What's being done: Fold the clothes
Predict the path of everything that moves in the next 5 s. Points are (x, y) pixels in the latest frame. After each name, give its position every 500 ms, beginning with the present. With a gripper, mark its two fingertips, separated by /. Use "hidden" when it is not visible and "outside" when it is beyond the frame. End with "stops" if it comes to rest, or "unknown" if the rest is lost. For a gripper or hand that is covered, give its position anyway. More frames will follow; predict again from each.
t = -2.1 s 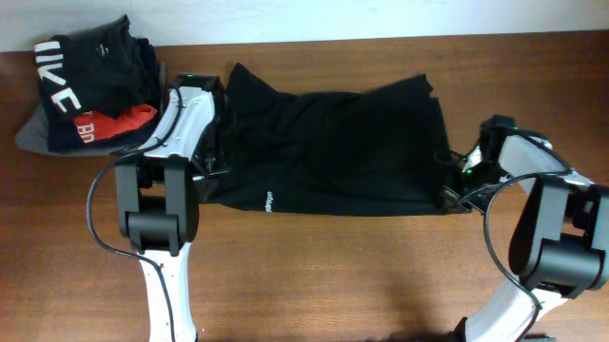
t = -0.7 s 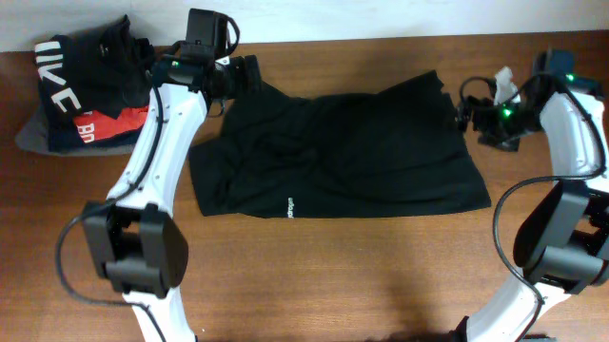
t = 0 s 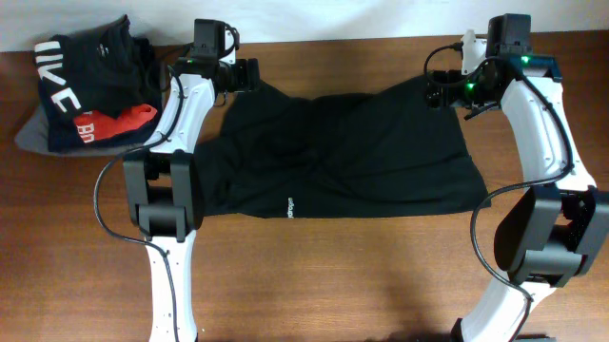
robot's left gripper: (222, 74)/(257, 71) (232, 81)/(260, 79) (240, 80)/(261, 78) (249, 89)/(252, 89) (251, 95)/(251, 95) (251, 97)/(251, 97) (251, 97)/(251, 97) (251, 97)/(251, 97) (252, 98)/(252, 98) (250, 102)/(250, 102) (245, 104)/(245, 104)
robot's right gripper: (426, 95)/(468, 96) (427, 99)/(469, 100) (430, 92)/(472, 92) (438, 64)/(482, 64) (422, 76)/(461, 75) (418, 81)/(455, 82) (415, 85)/(449, 88) (423, 87)/(436, 89) (429, 93)/(430, 93) (447, 75)/(448, 75) (459, 96)/(459, 96)

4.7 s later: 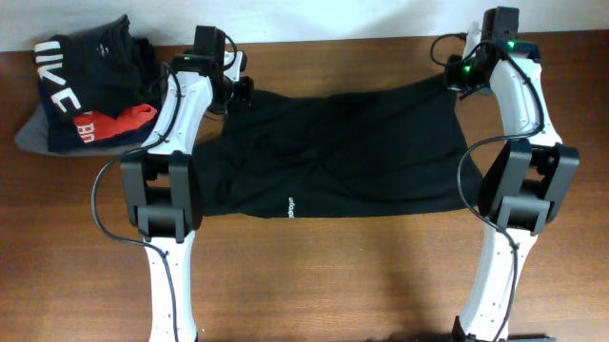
black T-shirt with small white logo: (344, 154) (343, 159) (342, 165) (342, 172) (343, 176) (343, 179) stops
robot's left gripper: (248, 100)/(248, 100) (244, 104)/(244, 104) (238, 120)/(238, 120) (237, 139)/(237, 139) (232, 153)/(232, 153) (232, 166)/(232, 166) (224, 187)/(228, 187) (217, 176)/(234, 176) (241, 165)/(241, 165) (264, 183)/(264, 183) (264, 195)/(264, 195)
robot's right gripper: (451, 84)/(451, 84) (462, 101)/(463, 101) (462, 114)/(462, 114) (473, 124)/(473, 125) (479, 132)/(479, 132) (482, 135)/(483, 135) (472, 138)/(502, 148) (466, 135)/(507, 148) (479, 138)/(484, 140) (449, 137)/(449, 137) (429, 140)/(429, 140)

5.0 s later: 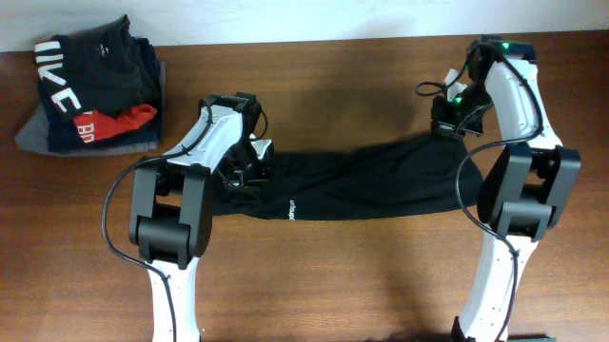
black T-shirt with small white logo: (347, 181) (347, 181) (347, 181) (338, 181) (324, 181) (323, 182) (322, 182) stops
robot's left gripper: (264, 195)/(264, 195) (263, 195)/(263, 195) (263, 195)/(263, 195) (251, 191)/(251, 191) (237, 189)/(237, 189) (237, 189)/(237, 189) (237, 189)/(237, 189) (237, 189)/(237, 189) (231, 191)/(231, 191) (211, 180)/(211, 180) (182, 168)/(226, 158)
robot's right gripper: (429, 140)/(429, 140) (391, 147)/(391, 147) (394, 162)/(394, 162) (431, 171)/(431, 171) (458, 176)/(458, 177) (448, 136)/(448, 136) (404, 160)/(404, 160) (422, 172)/(422, 172) (450, 184)/(450, 184) (461, 184)/(462, 184) (448, 164)/(489, 176)

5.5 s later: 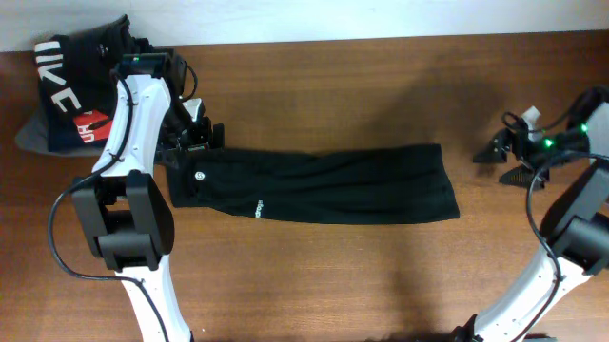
black T-shirt with small white logo: (319, 184) (319, 184) (319, 184) (316, 185) (338, 184) (360, 183) (354, 183) (345, 183) stops
robot's right gripper: (473, 161)/(497, 181) (460, 170)/(482, 188) (429, 173)/(450, 186) (416, 188)/(423, 192) (451, 187)/(452, 188) (479, 176)/(481, 176) (448, 177)/(450, 177) (414, 182)/(445, 180) (415, 165)/(441, 166) (462, 157)/(462, 157) (438, 195)/(438, 195)

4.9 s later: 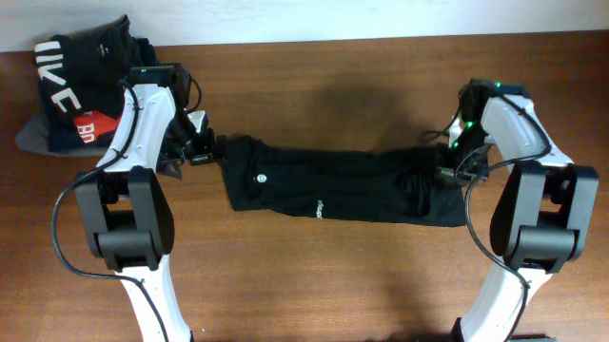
black T-shirt with small white logo: (345, 183) (344, 183) (344, 183) (344, 183) (344, 183) (342, 183) (349, 182) (379, 179) (376, 180) (364, 181) (360, 181)
robot's right gripper: (442, 189)/(442, 189) (422, 196)/(423, 196) (426, 178)/(431, 179) (466, 157)/(500, 175) (449, 170)/(471, 185) (431, 177)/(446, 187) (437, 184)/(439, 185) (483, 167)/(484, 167) (458, 171)/(459, 171) (428, 174)/(430, 174) (393, 184)/(422, 178)

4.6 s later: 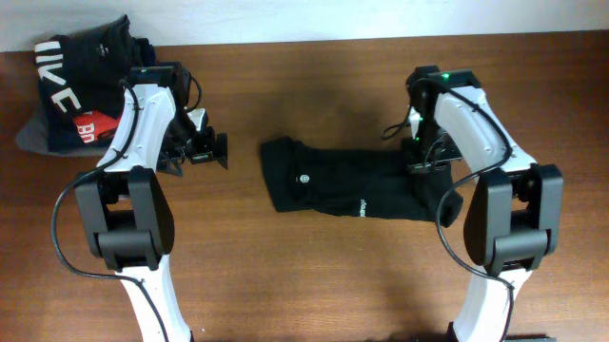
robot's left gripper: (182, 172)/(225, 164) (182, 172)/(225, 164) (182, 172)/(225, 164) (183, 172)/(226, 164) (184, 172)/(226, 163) (184, 172)/(226, 163) (184, 172)/(226, 163) (184, 172)/(226, 164) (189, 173)/(231, 163) (203, 172)/(245, 164) (210, 172)/(252, 166)
robot's right gripper: (423, 176)/(425, 176) (394, 184)/(421, 178) (429, 173)/(442, 175) (417, 193)/(417, 193) (393, 205)/(393, 205) (421, 153)/(421, 153) (391, 166)/(391, 166) (378, 160)/(379, 161) (396, 140)/(396, 140) (382, 161)/(382, 161) (384, 154)/(384, 154)

